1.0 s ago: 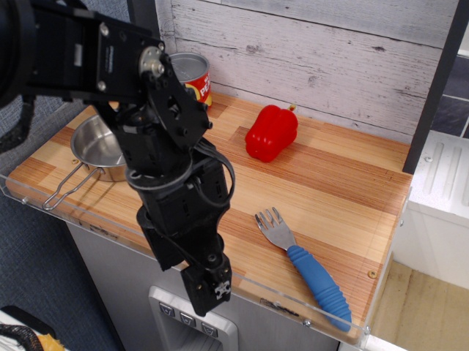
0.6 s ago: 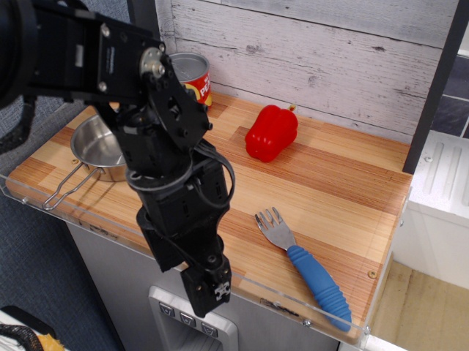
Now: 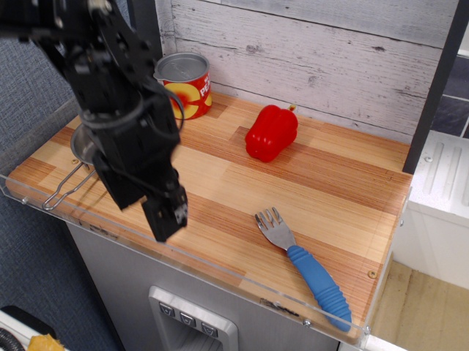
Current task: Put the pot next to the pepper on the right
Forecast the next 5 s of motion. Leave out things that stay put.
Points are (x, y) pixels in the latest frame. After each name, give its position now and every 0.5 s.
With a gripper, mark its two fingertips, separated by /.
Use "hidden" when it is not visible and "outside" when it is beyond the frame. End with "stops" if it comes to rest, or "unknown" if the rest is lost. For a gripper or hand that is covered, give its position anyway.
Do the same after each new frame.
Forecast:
small steel pot with wire handle: (112, 150) (112, 150) (112, 150) (112, 150) (108, 147) (108, 148) (108, 143) (178, 144) (284, 161) (353, 166) (356, 152)
black robot gripper: (127, 205)/(164, 238) (116, 173)/(152, 201) (105, 140)/(140, 164) (117, 156)/(145, 179) (133, 169)/(143, 177) (134, 169)/(143, 176) (138, 165)/(147, 170) (211, 172)/(221, 178) (311, 197)/(322, 203) (370, 197)/(380, 204) (368, 182)/(377, 189)

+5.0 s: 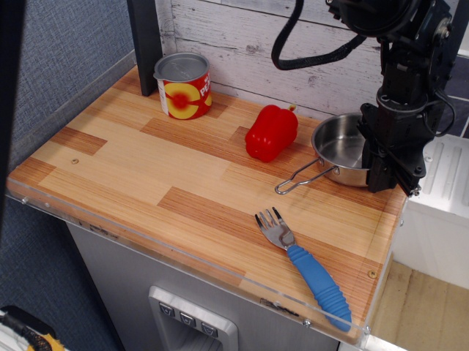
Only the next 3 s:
black robot gripper: (368, 182)/(377, 189) (361, 173)/(377, 192) (350, 159)/(378, 197) (296, 145)/(334, 179) (224, 122)/(267, 151) (182, 83)/(223, 102) (133, 61)/(174, 78)

